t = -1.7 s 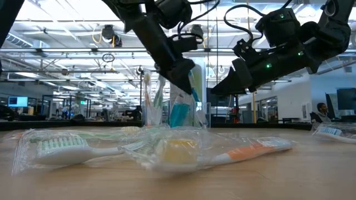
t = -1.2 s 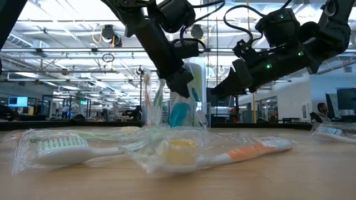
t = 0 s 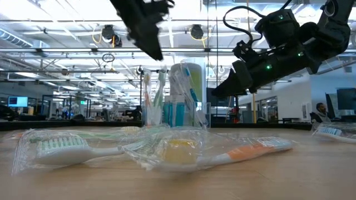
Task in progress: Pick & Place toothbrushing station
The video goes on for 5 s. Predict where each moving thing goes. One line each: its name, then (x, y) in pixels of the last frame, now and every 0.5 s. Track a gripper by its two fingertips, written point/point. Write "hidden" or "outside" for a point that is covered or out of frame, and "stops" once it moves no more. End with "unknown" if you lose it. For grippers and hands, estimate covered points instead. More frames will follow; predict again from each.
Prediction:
robot's left gripper: (158, 59)/(162, 60) (124, 39)/(126, 36) (123, 33)/(125, 31) (123, 32)/(125, 31) (124, 32)/(125, 31) (124, 32)/(125, 31) (124, 32)/(125, 31) (124, 32)/(125, 31) (116, 43)/(115, 39) (136, 71)/(134, 62) (139, 130)/(136, 125)
robot's right gripper: (213, 93)/(218, 94) (205, 72)/(207, 76) (188, 68)/(192, 68) (190, 64)/(196, 66) (183, 61)/(186, 64) (185, 65)/(187, 66) (195, 63)/(195, 63) (201, 75)/(201, 75) (205, 88)/(210, 89) (210, 97)/(215, 97) (210, 97)/(214, 97)

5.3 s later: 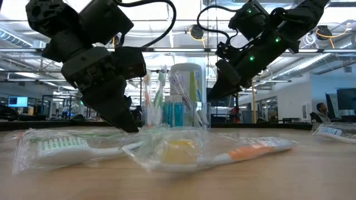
small blue mouthwash bottle: (177, 112) (177, 112) (177, 112) (177, 112) (177, 112) (177, 112) (177, 112) (177, 112) (177, 112) (170, 112) (169, 112)
clear plastic toothbrush holder: (176, 116) (176, 116) (176, 116) (176, 116) (176, 116) (176, 116) (176, 116) (176, 116) (176, 116) (169, 116) (167, 116)
wrapped blue toothbrush: (199, 98) (199, 98) (199, 98) (199, 98) (199, 98) (199, 98) (199, 98) (199, 98) (199, 98) (188, 100) (186, 100)
wrapped orange toothbrush: (73, 134) (72, 134) (70, 134) (69, 134) (69, 134) (81, 134) (125, 89) (164, 53) (167, 76) (159, 74) (157, 79)
robot's left gripper: (136, 140)/(134, 137) (137, 127)/(135, 122) (130, 134)/(127, 131) (129, 140)/(126, 138) (131, 140)/(129, 138) (134, 138)/(133, 137) (176, 82)/(177, 81) (183, 15)/(184, 14) (187, 56)/(189, 55) (177, 55)/(179, 55) (175, 59)/(177, 58)

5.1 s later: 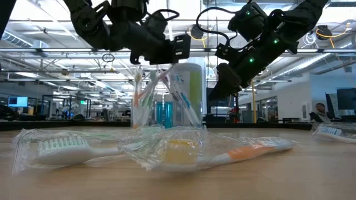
wrapped orange toothbrush: (157, 81) (153, 89) (152, 91) (147, 94) (145, 92) (143, 96) (146, 97) stops
robot's left gripper: (175, 61)/(177, 61) (171, 66)/(173, 66) (173, 69)/(175, 69) (157, 56)/(163, 58) (153, 53)/(157, 55) (149, 61)/(153, 63) (155, 67)/(165, 70) (148, 46)/(158, 48) (141, 47)/(148, 45) (133, 62)/(137, 57) (136, 65)/(140, 60)
robot's right gripper: (211, 97)/(214, 97) (211, 97)/(214, 97) (211, 97)/(214, 97) (211, 97)/(214, 97) (211, 97)/(214, 97) (211, 97)/(214, 97) (211, 97)/(214, 97) (210, 97)/(214, 96) (202, 90)/(205, 91) (213, 91)/(212, 96) (295, 98)/(294, 105)

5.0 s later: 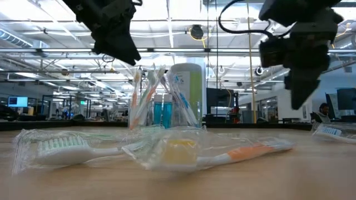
wrapped blue-bristled toothbrush: (338, 133) (338, 133) (338, 134) (339, 136) (325, 122) (253, 80) (209, 59) (192, 82) (185, 95) (184, 96) (183, 97)
robot's left gripper: (136, 65)/(140, 60) (140, 68)/(145, 64) (142, 69)/(147, 64) (147, 65)/(153, 60) (149, 64)/(156, 59) (157, 55)/(163, 49) (158, 54)/(163, 49) (156, 56)/(161, 51) (155, 57)/(160, 53) (152, 60)/(156, 52) (145, 88)/(147, 84)
robot's right gripper: (295, 98)/(294, 105) (311, 105)/(312, 110) (314, 127)/(317, 131) (331, 131)/(333, 136) (323, 132)/(324, 133) (227, 49)/(227, 50) (211, 22)/(211, 22) (189, 49)/(189, 49) (186, 76)/(187, 76) (185, 76)/(189, 77) (182, 82)/(186, 82)

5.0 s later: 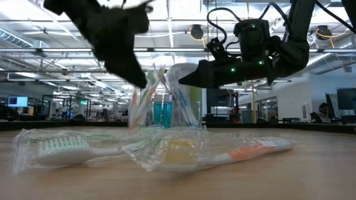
wrapped green toothbrush: (93, 136) (93, 136) (97, 132) (116, 95) (134, 63) (142, 85) (142, 94) (141, 96) stops
robot's left gripper: (145, 88)/(147, 84) (138, 139)/(136, 137) (138, 141)/(138, 141) (156, 88)/(156, 88) (149, 33)/(150, 32) (157, 57)/(158, 57) (151, 72)/(153, 72) (149, 73)/(151, 73) (151, 87)/(153, 88) (146, 75)/(152, 77) (146, 61)/(152, 63)
robot's right gripper: (182, 82)/(186, 82) (184, 82)/(188, 81) (184, 82)/(189, 82) (184, 82)/(188, 82) (184, 83)/(189, 83) (185, 88)/(189, 87) (186, 98)/(189, 97) (187, 102)/(191, 102) (186, 99)/(190, 100) (190, 91)/(193, 90) (228, 75)/(227, 78)

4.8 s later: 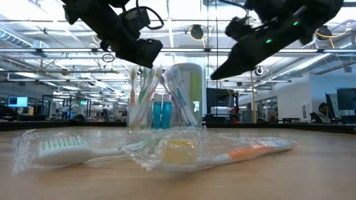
wrapped pink toothbrush: hidden hidden hidden hidden hidden hidden (341, 123) (295, 98) (250, 73) (217, 59) (198, 67)
robot's left gripper: (146, 64)/(152, 66) (146, 62)/(153, 63) (146, 61)/(153, 63) (148, 65)/(154, 66) (147, 66)/(154, 67) (147, 66)/(154, 67) (148, 66)/(154, 67) (152, 70)/(159, 70) (155, 72)/(162, 71) stops
robot's right gripper: (211, 76)/(212, 77) (280, 96)/(277, 99) outside outside outside outside outside (310, 102)/(310, 102) (243, 56)/(243, 56) (212, 25)/(212, 25) (198, 46)/(198, 46)

